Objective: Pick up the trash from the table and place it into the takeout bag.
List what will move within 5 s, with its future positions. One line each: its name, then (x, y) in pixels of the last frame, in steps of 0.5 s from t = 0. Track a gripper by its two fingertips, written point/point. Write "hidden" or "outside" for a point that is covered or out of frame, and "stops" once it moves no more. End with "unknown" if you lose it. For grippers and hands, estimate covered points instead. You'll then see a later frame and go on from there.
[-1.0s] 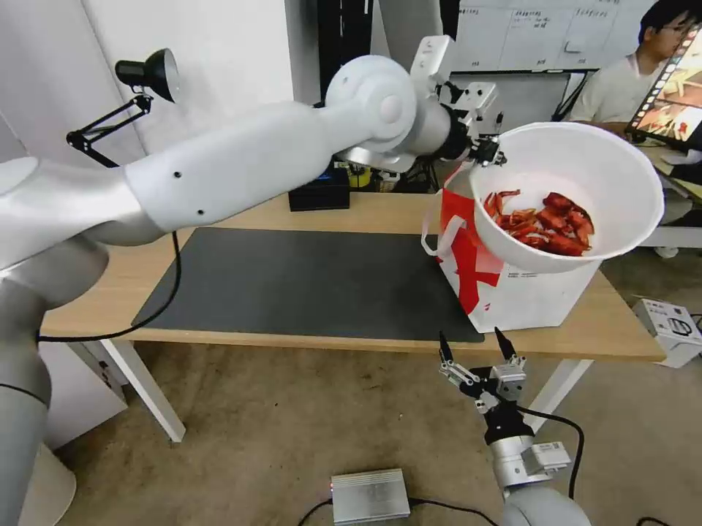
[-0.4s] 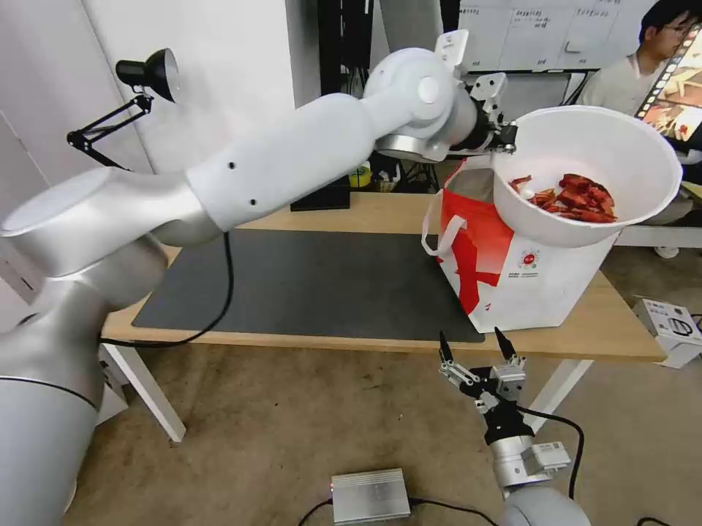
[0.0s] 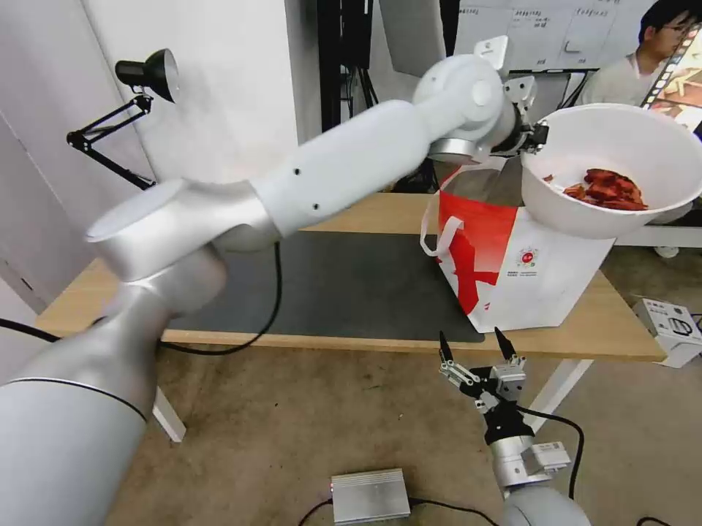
white plastic bowl with red crayfish shells: (613, 170) (607, 147) (572, 153) (537, 159) hidden hidden hidden hidden hidden hidden hidden
robot's left gripper: (538, 149)/(538, 149) (524, 132)/(525, 132) (485, 136)/(485, 136) (474, 152)/(474, 152) (469, 166)/(469, 166) (458, 173)/(479, 170) (449, 175)/(497, 167) (449, 165)/(502, 159) (407, 129)/(456, 138) (363, 165)/(407, 180) (320, 193)/(361, 212)

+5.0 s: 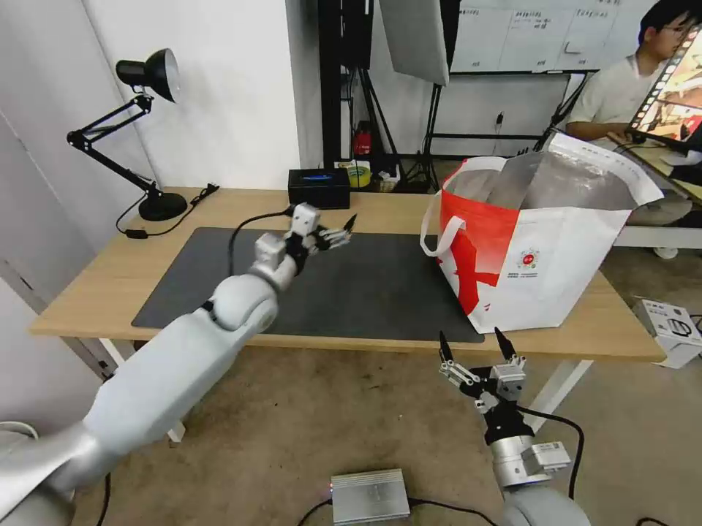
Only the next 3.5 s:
robot's left gripper: (320, 193)/(361, 212) (260, 239)/(304, 254) (227, 262)/(275, 273) (214, 286)/(263, 295) (202, 302)/(252, 311) (200, 319)/(251, 324) stops

